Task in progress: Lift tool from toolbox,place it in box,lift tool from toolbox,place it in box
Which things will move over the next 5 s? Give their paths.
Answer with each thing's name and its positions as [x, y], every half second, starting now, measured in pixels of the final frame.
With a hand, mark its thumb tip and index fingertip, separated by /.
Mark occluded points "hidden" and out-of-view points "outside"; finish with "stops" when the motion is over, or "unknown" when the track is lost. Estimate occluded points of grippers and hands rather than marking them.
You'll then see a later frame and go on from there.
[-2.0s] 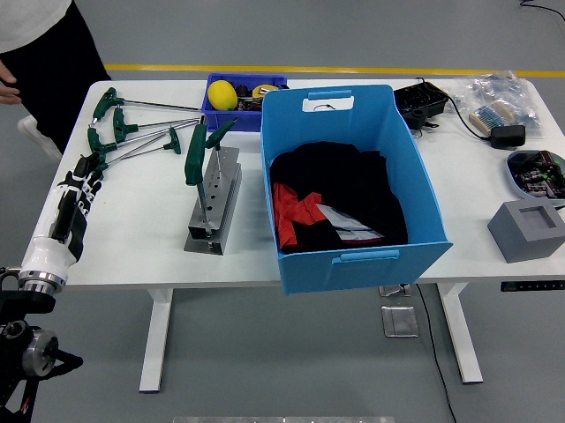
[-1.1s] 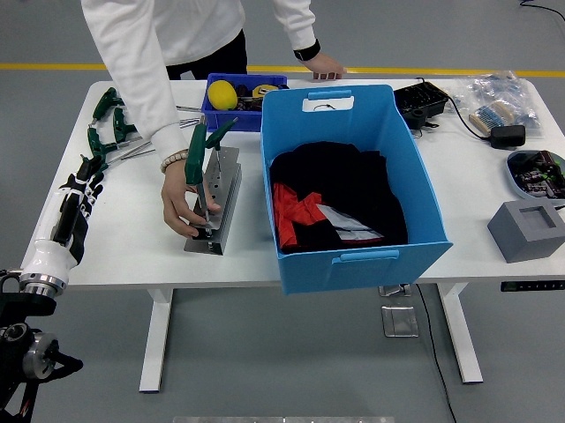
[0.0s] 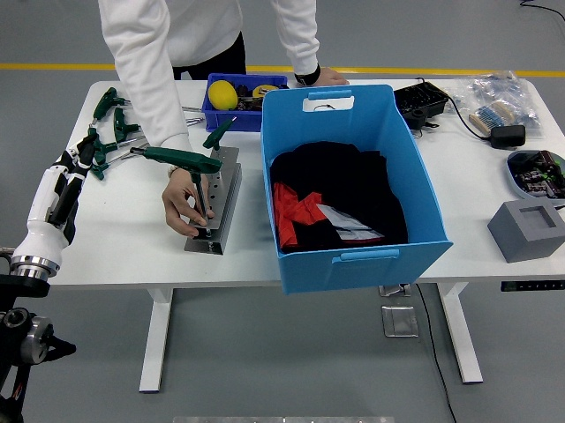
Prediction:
large green T-handle hex key: [193, 183] [193, 182] [193, 182] [193, 182] [193, 182] [193, 182] [192, 182] [192, 182] [192, 171] [194, 164] [196, 143]
white and black robot hand: [91, 147]/[95, 134] [148, 135]/[117, 70] [191, 179]/[192, 101] [208, 199]/[217, 133] [215, 198]/[208, 157] [214, 191]/[194, 167] [215, 190]/[194, 173] [216, 187]/[196, 175] [219, 172]/[198, 160] [215, 160]/[199, 155] [207, 141]/[197, 134]

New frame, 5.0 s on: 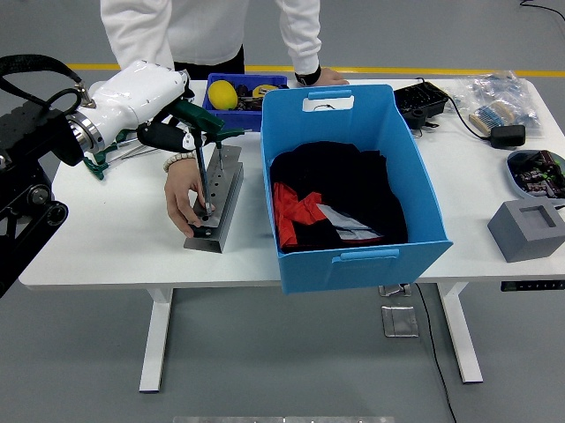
large green T-handle hex key: [196, 143] [199, 99] [303, 115] [347, 195] [358, 204] [408, 223] [414, 210] [409, 208] [402, 200] [378, 188] [368, 207]
white and black robot hand: [207, 141]/[197, 134] [208, 95]/[199, 95] [310, 114]/[301, 113] [354, 193]/[349, 183] [376, 206]/[374, 172] [373, 183]/[382, 130] [334, 159]/[339, 103] [260, 133]/[249, 83] [215, 119]/[194, 93] [197, 125]/[189, 128] [192, 126]/[200, 145]
human hand on the left: [212, 210]/[200, 226] [194, 168]/[192, 181] [231, 162]/[222, 167] [230, 164]/[221, 168] stops
human hand on the right: [316, 86]/[335, 86] [316, 86]/[335, 86] [316, 86]/[335, 86] [316, 86]/[335, 86] [316, 86]/[335, 86] [316, 86]/[335, 86] [316, 86]/[335, 86] [412, 95]/[431, 110] [428, 151]/[441, 166] [384, 138]/[400, 147] [364, 113]/[373, 120]

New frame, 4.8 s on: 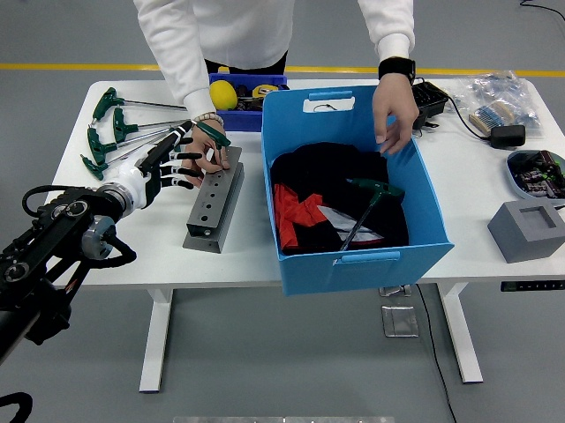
small green T-handle hex key: [215, 145] [215, 145] [216, 145] [216, 145] [218, 145] [221, 142] [225, 135] [231, 121] [259, 96] [313, 115] [337, 167]
white and black robot hand: [192, 123]/[192, 140] [193, 129]/[212, 152] [191, 125]/[212, 150] [191, 123]/[213, 148] [200, 121]/[220, 147] [209, 112]/[228, 138] [212, 98]/[232, 126] [213, 81]/[235, 110] [238, 51]/[266, 79] [311, 74]/[321, 99] [368, 148]/[349, 152]
human hand on the left: [229, 167]/[221, 168] [229, 167]/[221, 168] [229, 168]/[219, 171] [229, 168]/[218, 174] [229, 168]/[218, 174] [229, 168]/[218, 175] [226, 165]/[213, 179] [220, 157]/[203, 178] [158, 94]/[143, 107] [80, 16]/[72, 25] outside
human hand on the right: [380, 141]/[389, 152] [339, 71]/[350, 71] [327, 79]/[343, 79] [318, 86]/[338, 86] [318, 86]/[338, 86] [318, 86]/[338, 86] [318, 86]/[338, 86] [318, 86]/[338, 86] [316, 83]/[335, 84] [260, 63]/[274, 68] [121, 46]/[131, 56]

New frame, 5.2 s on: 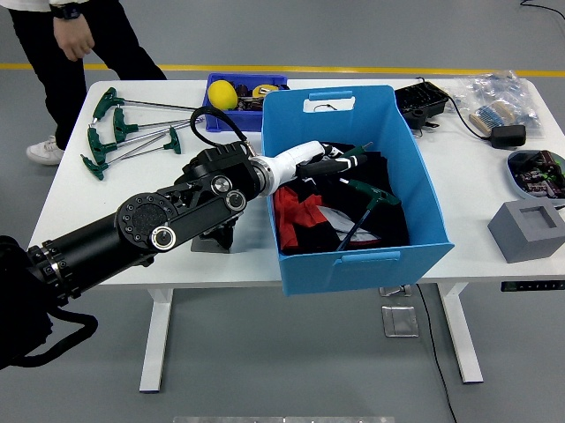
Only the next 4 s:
small green T-handle hex key: [334, 166] [346, 245] hidden hidden hidden hidden hidden hidden hidden
white and black robot hand: [365, 158]/[343, 152] [355, 171]/[334, 139] [360, 152]/[343, 85] [278, 161]/[263, 115] [178, 158]/[164, 136] [143, 177]/[137, 167] [149, 175]/[143, 160] [125, 179]/[130, 159] [123, 179]/[129, 159]

